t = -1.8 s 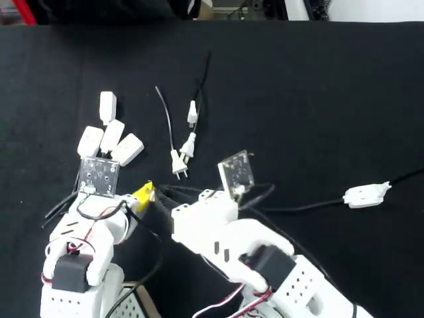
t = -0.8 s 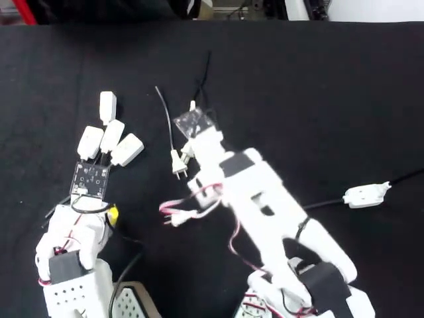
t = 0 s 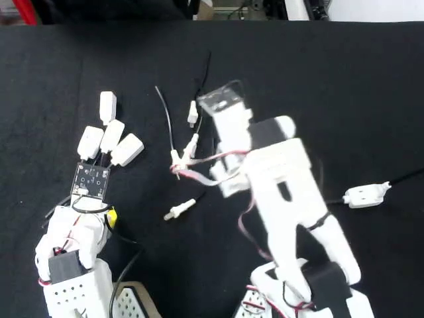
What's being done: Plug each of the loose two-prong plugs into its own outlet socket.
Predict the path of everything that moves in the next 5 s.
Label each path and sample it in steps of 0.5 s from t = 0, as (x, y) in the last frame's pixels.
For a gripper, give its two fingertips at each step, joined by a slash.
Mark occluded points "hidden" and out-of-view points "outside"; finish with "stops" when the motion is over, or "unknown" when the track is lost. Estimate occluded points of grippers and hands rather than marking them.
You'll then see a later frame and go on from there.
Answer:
white two-prong plug with black cord: (181, 209) (179, 209) (176, 210) (172, 211) (179, 209) (221, 204) (240, 205) (241, 210) (241, 214) (242, 218) (237, 216)
right gripper: (220, 182)/(218, 147) (182, 202)/(190, 182) (174, 207)/(187, 198) (171, 207)/(184, 204) (177, 205)/(188, 205) (214, 199)/(224, 195) (232, 201)/(242, 196) (234, 205)/(244, 199) (234, 208)/(244, 203) (234, 211)/(244, 207) (231, 210)/(241, 206)

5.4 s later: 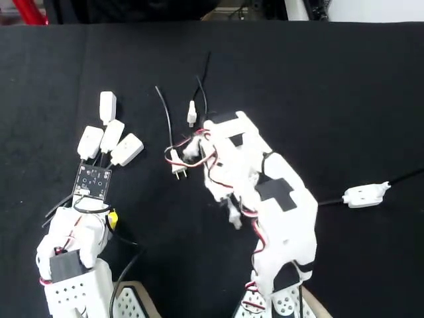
white two-prong plug with black cord: (234, 215) (233, 198) (234, 179) (235, 160) (196, 151) (156, 183) (151, 181) (155, 192) (159, 206) (162, 212) (166, 194)
white two-prong plug with black cord: (192, 148) (181, 143) (174, 141) (166, 140) stops
left gripper: (114, 210)/(107, 207) (114, 210)/(107, 207) (114, 210)/(107, 207) (114, 210)/(107, 207) (112, 204)/(102, 201) (120, 183)/(96, 178) (126, 176)/(98, 171) (137, 165)/(105, 160) (153, 158)/(117, 153) (160, 164)/(124, 157) (149, 176)/(118, 167)
right gripper: (228, 209)/(238, 206) (228, 197)/(239, 193) (231, 181)/(240, 176) (233, 166)/(241, 159) (193, 158)/(202, 150) (150, 189)/(161, 179) (143, 187)/(154, 177) (147, 199)/(158, 186) (150, 213)/(162, 199) (152, 216)/(166, 205) (154, 196)/(170, 188)

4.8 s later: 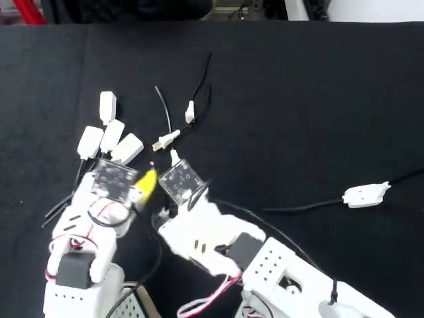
white two-prong plug with black cord: (164, 214) (169, 164) (164, 162) (161, 167) (157, 171) (152, 174) (149, 172) (146, 172) (145, 176) (143, 179) (143, 180)
left gripper: (154, 170)/(119, 161) (142, 185)/(117, 176) (150, 164)/(113, 162) (155, 189)/(125, 179) (150, 183)/(120, 177) (145, 178)/(115, 175) (140, 176)/(111, 175) (127, 175)/(99, 177) (102, 174)/(74, 181) (77, 174)/(50, 186) (26, 189)/(10, 206)
right gripper: (153, 217)/(168, 207) (156, 163)/(174, 159) (152, 160)/(170, 157) (148, 167)/(166, 163) (145, 170)/(157, 165) (142, 173)/(149, 166) (138, 170)/(146, 164) (139, 172)/(147, 166) (147, 182)/(157, 173) (156, 192)/(166, 180) (162, 197)/(171, 185)

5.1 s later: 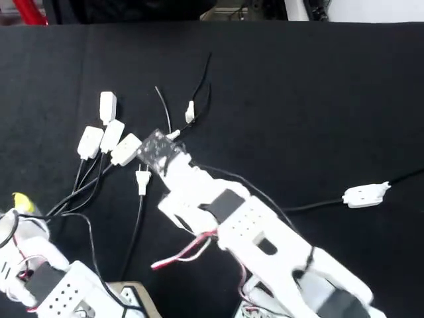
white outlet socket with black cord: (127, 150) (127, 150) (127, 150) (129, 151) (132, 155) (131, 169) (119, 202) (109, 229) stops
left gripper: (15, 193)/(1, 211) (61, 166)/(32, 178) (113, 148)/(88, 148) (137, 153)/(116, 141) (140, 165)/(124, 148) (134, 178)/(124, 162) (121, 222)/(107, 197) (110, 257)/(89, 225) (105, 258)/(74, 222) stops
right gripper: (164, 198)/(172, 185) (167, 179)/(179, 168) (226, 156)/(240, 149) (238, 151)/(252, 146) (238, 153)/(252, 147) (232, 157)/(247, 151) (206, 171)/(221, 163) (178, 184)/(193, 174) (144, 188)/(162, 178) (136, 190)/(153, 185) (148, 179)/(160, 175)

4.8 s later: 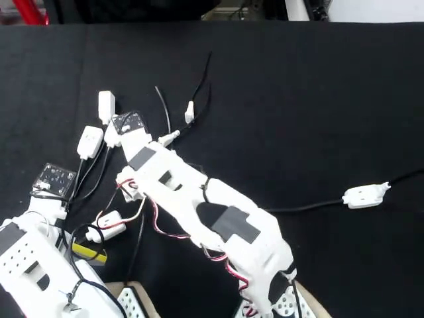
white outlet socket with black cord: (107, 227) (107, 227) (107, 227) (107, 227) (107, 227) (107, 227) (104, 233) (102, 234) (99, 233) (96, 230) (108, 226)
left gripper: (106, 260)/(74, 224) (111, 259)/(78, 224) (114, 260)/(87, 223) (117, 262)/(95, 222) (123, 248)/(100, 219) (110, 236)/(101, 219) (106, 242)/(100, 224) (104, 243)/(99, 225) (108, 242)/(97, 223) (110, 239)/(96, 220) (117, 234)/(108, 216)
right gripper: (138, 189)/(150, 185) (162, 165)/(174, 160) (196, 156)/(208, 151) (230, 146)/(242, 143) (252, 140)/(264, 137) (252, 140)/(264, 137) (252, 140)/(264, 137) (252, 140)/(264, 137) (252, 140)/(264, 137) (252, 140)/(264, 137) (249, 146)/(261, 142)

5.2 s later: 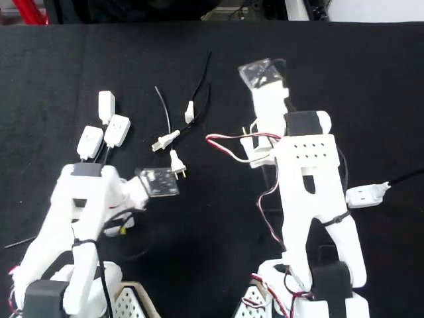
white two-prong plug with black cord: (249, 143) (252, 146) (254, 148) (254, 148) (243, 156) (220, 181) (199, 202) (192, 196) hidden hidden (192, 190)
white outlet socket with black cord: (117, 224) (152, 217) (157, 215) (158, 229) (158, 233) stops
left gripper: (123, 232)/(116, 214) (159, 225)/(152, 207) (165, 221)/(158, 204) (154, 206)/(147, 189) (140, 200)/(131, 186) (125, 205)/(114, 197) (117, 218)/(110, 213) (116, 218)/(109, 213) stops
right gripper: (247, 150)/(258, 145) (250, 154)/(261, 148) (252, 155)/(263, 149) (252, 156)/(264, 150) (242, 164)/(252, 157) (221, 188)/(229, 179) (202, 208)/(206, 197) (198, 202)/(201, 191) (200, 203)/(203, 192) (199, 202)/(202, 191) (196, 198)/(199, 186)

